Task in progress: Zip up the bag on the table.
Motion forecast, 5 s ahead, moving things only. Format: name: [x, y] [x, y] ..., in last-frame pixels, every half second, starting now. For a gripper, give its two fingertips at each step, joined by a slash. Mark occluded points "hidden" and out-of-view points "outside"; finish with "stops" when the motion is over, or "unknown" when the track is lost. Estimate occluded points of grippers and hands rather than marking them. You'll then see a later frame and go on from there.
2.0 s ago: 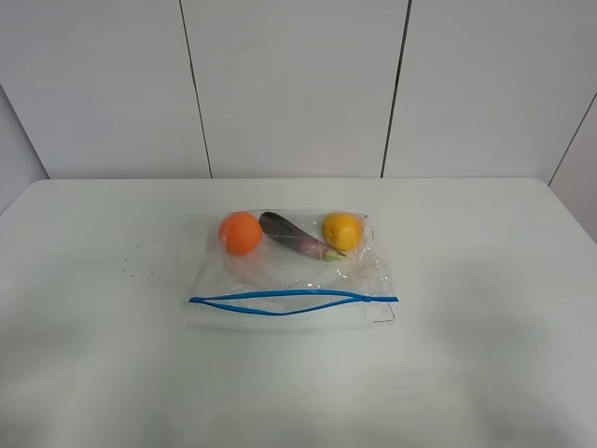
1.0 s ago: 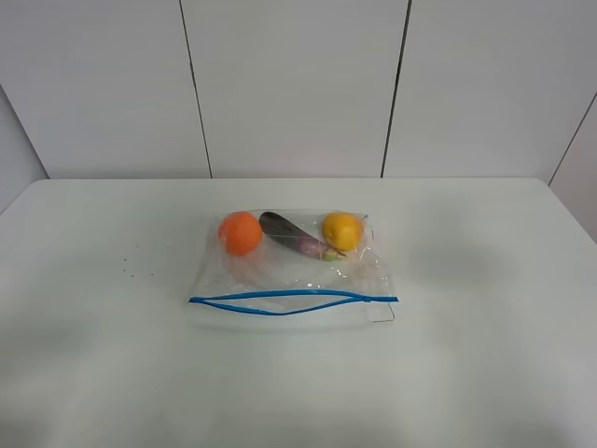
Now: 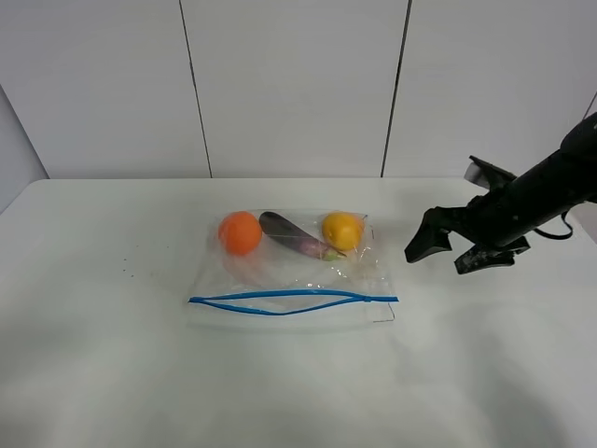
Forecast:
clear zip bag with blue zipper, holding produce: [293, 263] [293, 263] [293, 263] [293, 263] [293, 263] [293, 263] [293, 263] [293, 263] [290, 258] [287, 254] [284, 243]
right gripper: [407, 259]/[457, 271] [384, 265]/[418, 286] [370, 268]/[393, 291] [366, 270]/[386, 289] [365, 272]/[384, 290] [362, 272]/[372, 290] [360, 278]/[371, 291] [360, 282]/[370, 291] [360, 278]/[366, 287] [359, 275]/[362, 283] [357, 257]/[359, 265]

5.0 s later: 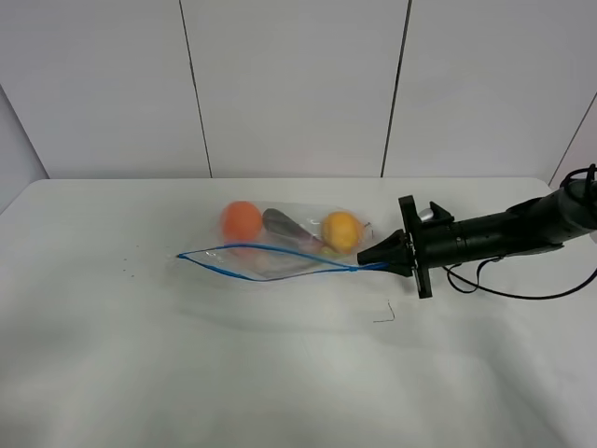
clear zip bag with blue zipper, holding produce: [284, 242] [276, 236] stops
left gripper: outside outside outside outside outside outside [75, 0]/[110, 49] [236, 92]/[250, 156] [324, 181]/[330, 242] [348, 221]/[351, 275] [345, 232]/[347, 266]
right gripper: [357, 256]/[359, 263] [342, 251]/[344, 260] [341, 243]/[343, 252] stops

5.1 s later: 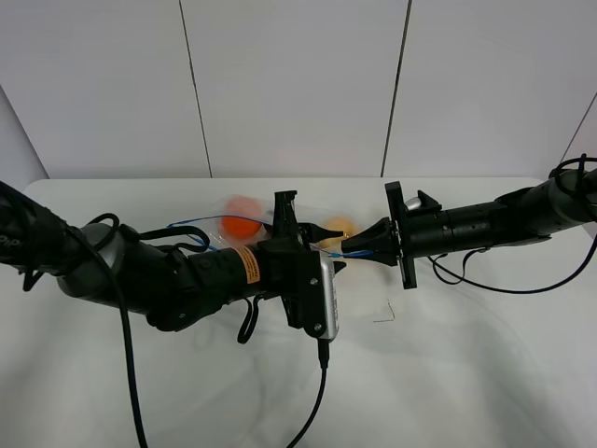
left gripper: [344, 233]/[346, 264] [343, 234]/[346, 263] [342, 234]/[346, 262] [342, 239]/[345, 262] [342, 245]/[344, 261] [342, 250]/[344, 261] [336, 251]/[338, 260] [297, 246]/[299, 254] [236, 234]/[239, 242] [188, 220]/[192, 228] [170, 221]/[174, 230]

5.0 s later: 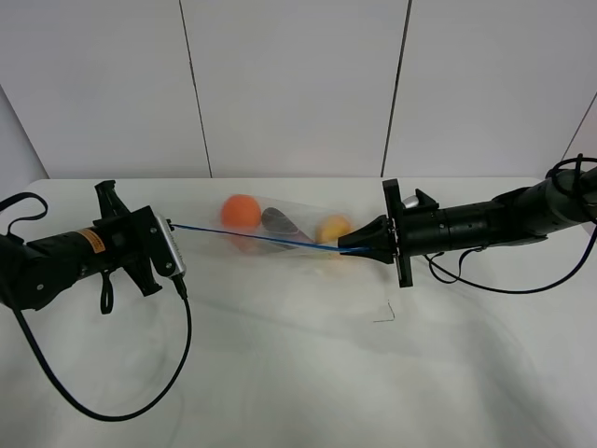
left gripper: [171, 221]/[174, 229] [160, 219]/[169, 246] [141, 231]/[153, 260] [137, 243]/[143, 261] [130, 233]/[117, 256] [105, 241]/[56, 248] [80, 265]/[24, 272] outside outside outside outside

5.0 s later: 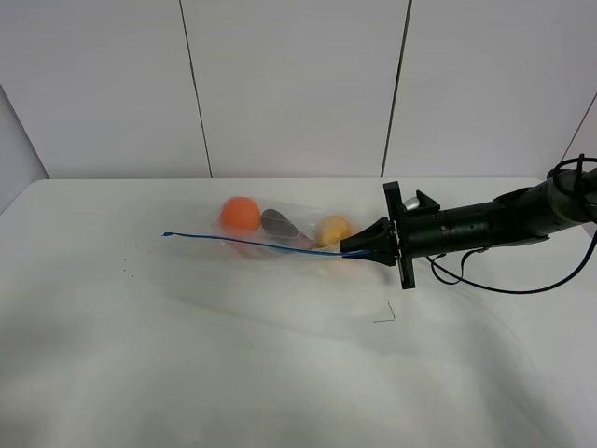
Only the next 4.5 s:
clear zip bag with blue zipper, holding produce: [275, 231] [275, 232] [278, 248] [277, 259] stops
right gripper: [340, 245]/[341, 254] [340, 245]/[343, 255] [349, 227]/[371, 269] [424, 212]/[475, 219] [455, 214]/[515, 209] [513, 287]/[565, 293] [555, 346]/[595, 364] outside outside outside

